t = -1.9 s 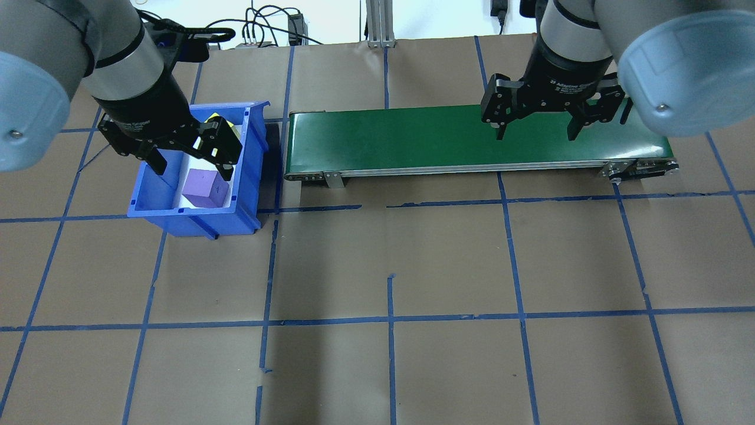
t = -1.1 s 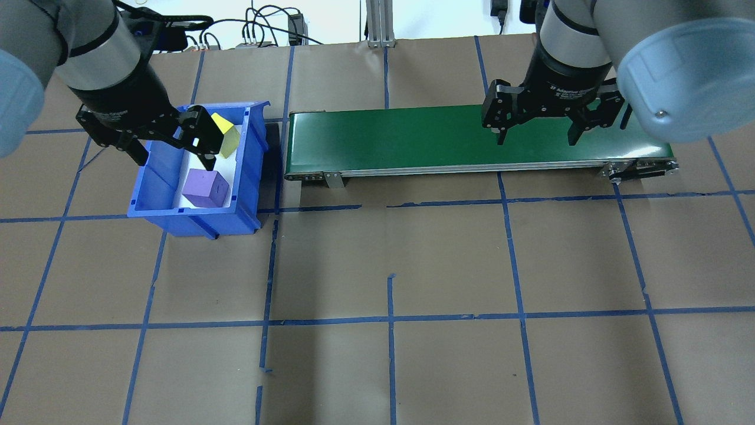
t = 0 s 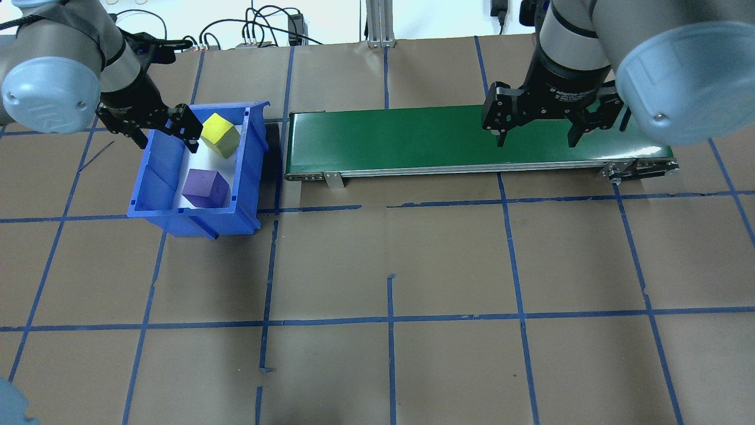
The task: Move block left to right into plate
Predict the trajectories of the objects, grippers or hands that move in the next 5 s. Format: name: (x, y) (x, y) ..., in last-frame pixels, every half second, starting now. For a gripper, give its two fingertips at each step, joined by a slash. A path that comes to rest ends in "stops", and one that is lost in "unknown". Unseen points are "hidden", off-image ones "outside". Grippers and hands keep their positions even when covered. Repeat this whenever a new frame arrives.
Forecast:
purple block: (205, 189) (205, 189) (205, 189) (205, 189) (201, 175) (183, 136) (245, 105) (294, 125) (306, 135) (316, 138) (332, 137)
robot's left gripper: (146, 144)/(194, 148) (160, 165)/(204, 168) (172, 186)/(214, 188) (193, 197)/(214, 199) (197, 185)/(208, 186) (177, 123)/(190, 124) (237, 110)/(250, 112) (286, 132)/(306, 135) (281, 137)/(319, 141) (256, 117)/(298, 123) (194, 99)/(239, 104)

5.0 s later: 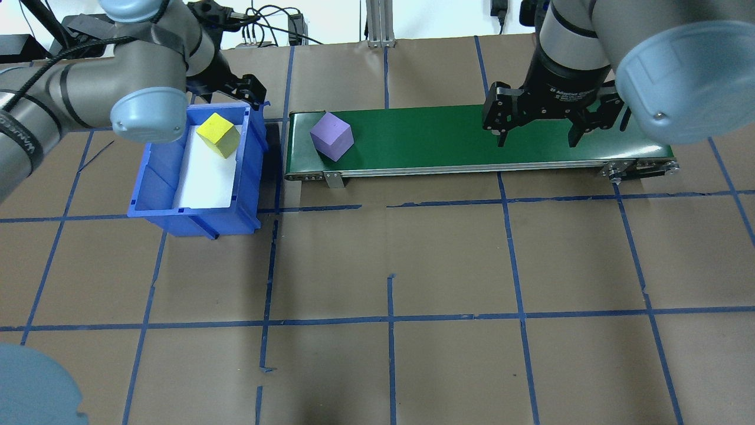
purple block: (332, 137) (350, 136) (364, 135) (380, 135) (396, 134) (410, 133) (422, 132) (443, 131) (459, 130) (472, 130) (487, 129)
yellow block: (218, 136) (218, 136) (218, 136) (218, 136) (218, 136) (219, 136) (219, 131) (228, 110) (260, 91) (291, 94) (317, 124)
robot's left gripper: (197, 98)/(242, 104) (177, 114)/(220, 118) (184, 124)/(223, 134) (188, 126)/(222, 142) (194, 130)/(225, 147) (196, 132)/(225, 148) (211, 135)/(226, 143) (193, 99)/(211, 109) (224, 63)/(244, 75) (287, 107)/(304, 116) (296, 125)/(327, 142)
robot's right gripper: (503, 140)/(569, 141) (503, 140)/(569, 141) (503, 140)/(569, 141) (503, 141)/(569, 142) (503, 141)/(569, 142) (503, 141)/(569, 142) (504, 140)/(569, 141) (507, 118)/(571, 120) (532, 94)/(589, 99) (555, 106)/(605, 110) (566, 109)/(607, 117)

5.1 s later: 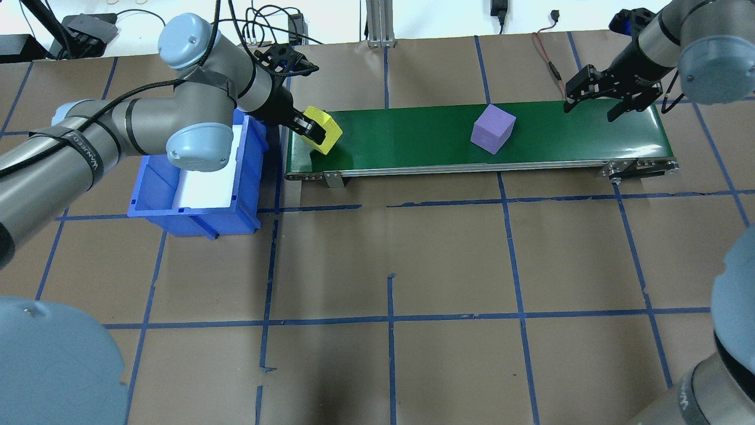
purple block: (493, 129) (510, 129) (526, 127) (541, 127) (557, 127) (566, 127) (572, 128) (602, 125) (652, 113) hidden hidden
yellow block: (321, 130) (324, 133) (338, 133) (353, 132) (369, 132) (384, 131) (399, 131) (415, 129) (431, 129) (444, 128) (461, 127)
robot's left gripper: (296, 126)/(326, 142) (270, 113)/(304, 131) (222, 119)/(262, 139) (173, 148)/(222, 163) (141, 158)/(201, 161) (123, 155)/(187, 153) (125, 152)/(189, 151) (137, 152)/(199, 153) (145, 153)/(207, 154) stops
robot's right gripper: (567, 109)/(607, 119) (569, 111)/(607, 120) (563, 111)/(601, 118) (558, 115)/(596, 122) (549, 118)/(586, 125) (547, 120)/(583, 126) (555, 127)/(570, 129) (578, 125)/(591, 126) (671, 117)/(686, 117) outside outside

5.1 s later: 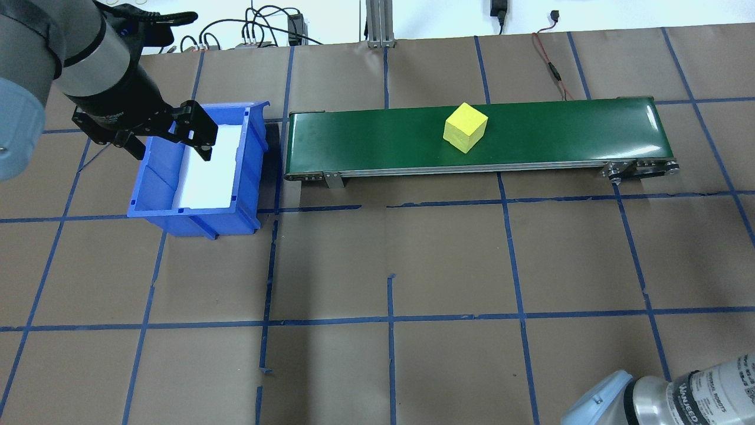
yellow block: (465, 127) (480, 127) (496, 126) (512, 125) (529, 125) (543, 124) (559, 124) (569, 124) (572, 126) stops
robot's right gripper: outside outside outside (655, 122)/(697, 124) (588, 113)/(629, 115) (562, 110)/(603, 112) (556, 115)/(596, 117) (554, 120)/(593, 121) (552, 123)/(591, 125) (554, 131)/(583, 132) (569, 135)/(575, 135)

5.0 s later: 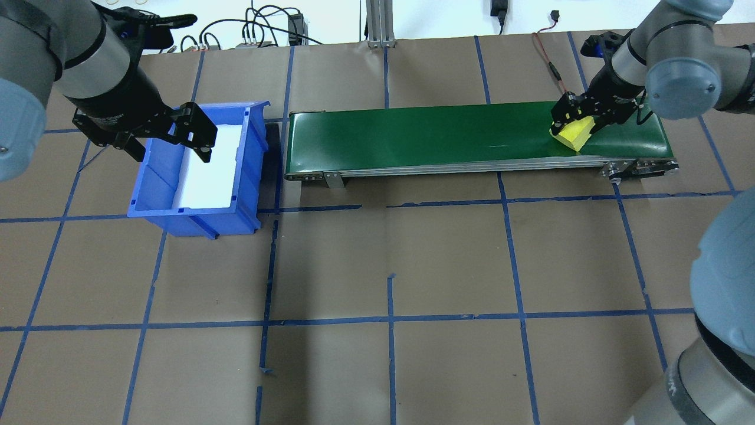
yellow block: (573, 130) (582, 129) (594, 121) (641, 130) (750, 156) hidden hidden hidden hidden hidden hidden
robot's right gripper: (568, 135)/(575, 135) (579, 135)/(580, 135) (590, 127)/(592, 126) (656, 128)/(659, 128) outside outside outside outside outside outside outside

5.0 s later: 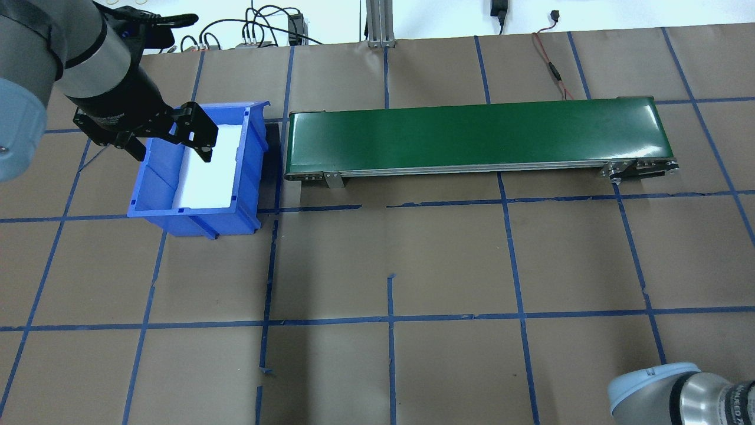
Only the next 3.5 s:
robot's right gripper: outside outside outside outside (681, 138)/(747, 138) (568, 123)/(635, 127) (514, 117)/(580, 120) (510, 122)/(576, 126)

